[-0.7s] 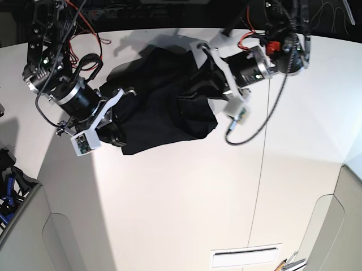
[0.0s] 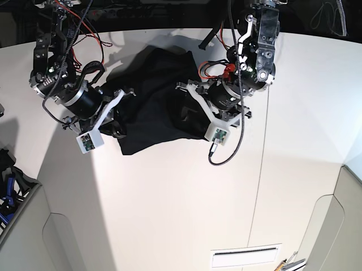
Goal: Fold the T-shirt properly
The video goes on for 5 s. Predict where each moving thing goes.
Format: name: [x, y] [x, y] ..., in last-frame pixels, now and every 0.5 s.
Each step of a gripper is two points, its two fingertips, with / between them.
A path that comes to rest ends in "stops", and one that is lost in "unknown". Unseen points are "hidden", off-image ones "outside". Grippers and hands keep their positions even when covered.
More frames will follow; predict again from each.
black T-shirt: [159, 103] [160, 103] [161, 103] [162, 103] [166, 105] [182, 109] [198, 109] [200, 110] [200, 110] [204, 108] [207, 106]
robot's left gripper: [193, 128]/[171, 119] [201, 121]/[192, 117] [205, 126]/[187, 114] [173, 103]/[168, 97] [154, 66]/[150, 62] [216, 102]/[211, 99] [224, 124]/[219, 121] [246, 145]/[241, 142] [245, 112]/[240, 110] [238, 126]/[233, 125] [224, 139]/[219, 137]
robot's right gripper: [117, 137]/[117, 137] [116, 136]/[115, 136] [116, 137]/[116, 137] [112, 160]/[112, 160] [127, 169]/[127, 169] [131, 150]/[131, 150] [151, 115]/[151, 115] [135, 129]/[135, 129] [131, 133]/[131, 133] [164, 110]/[164, 110] [176, 95]/[176, 95]

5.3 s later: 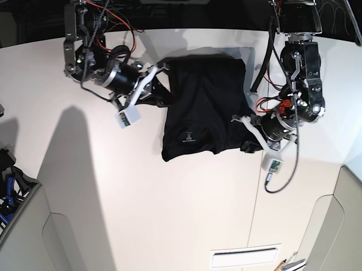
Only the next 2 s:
robot's left gripper: [238, 153]/[232, 151] [287, 111]/[282, 109] [299, 27]/[294, 25] outside outside
robot's right gripper: [162, 107]/[162, 107] [106, 98]/[106, 98] [105, 26]/[105, 26] outside outside

